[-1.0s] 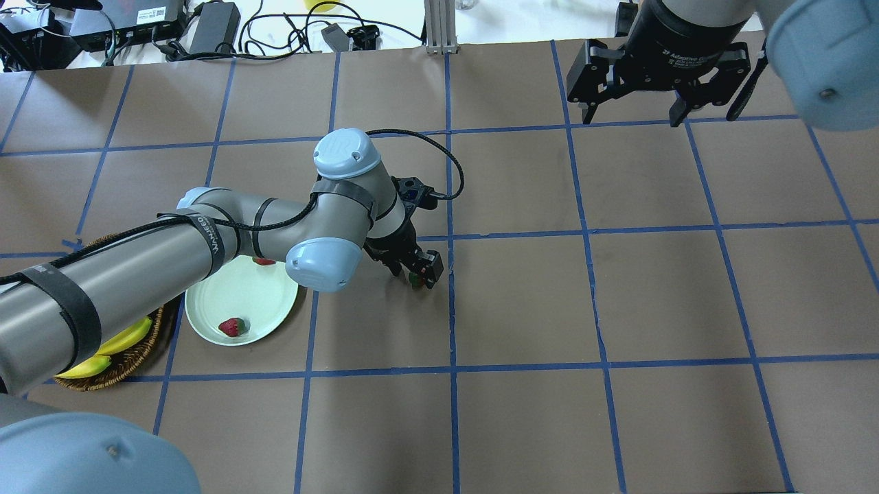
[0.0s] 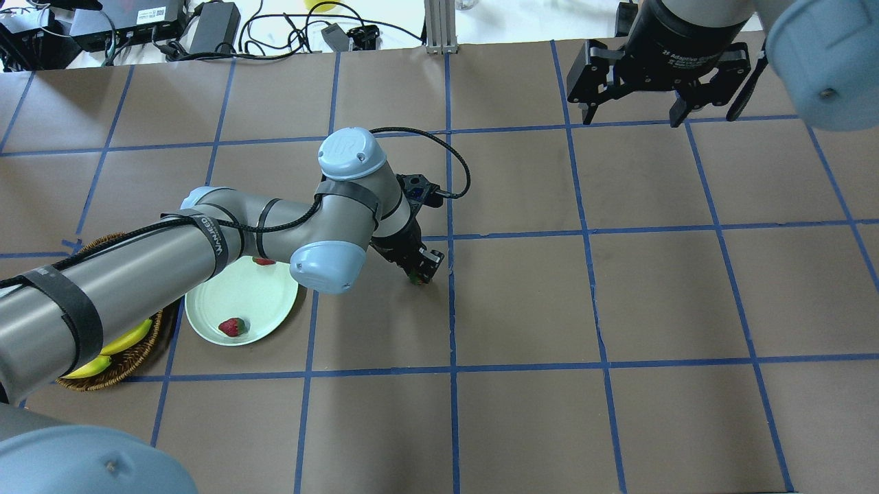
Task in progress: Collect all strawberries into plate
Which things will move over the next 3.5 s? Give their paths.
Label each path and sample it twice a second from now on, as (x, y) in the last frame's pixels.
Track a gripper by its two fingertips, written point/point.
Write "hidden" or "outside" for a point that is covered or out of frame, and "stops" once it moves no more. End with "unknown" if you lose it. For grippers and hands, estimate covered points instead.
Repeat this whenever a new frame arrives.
red strawberry: (415, 277) (389, 260) (332, 227) (289, 250) (246, 273) (203, 296) (208, 290) (216, 273)
robot's left gripper: (414, 272)/(427, 277) (369, 240)/(384, 244) (256, 229)/(272, 230) (216, 247)/(232, 246) (217, 265)/(237, 263) (185, 235)/(235, 232) (109, 160)/(174, 153) (128, 138)/(202, 132)

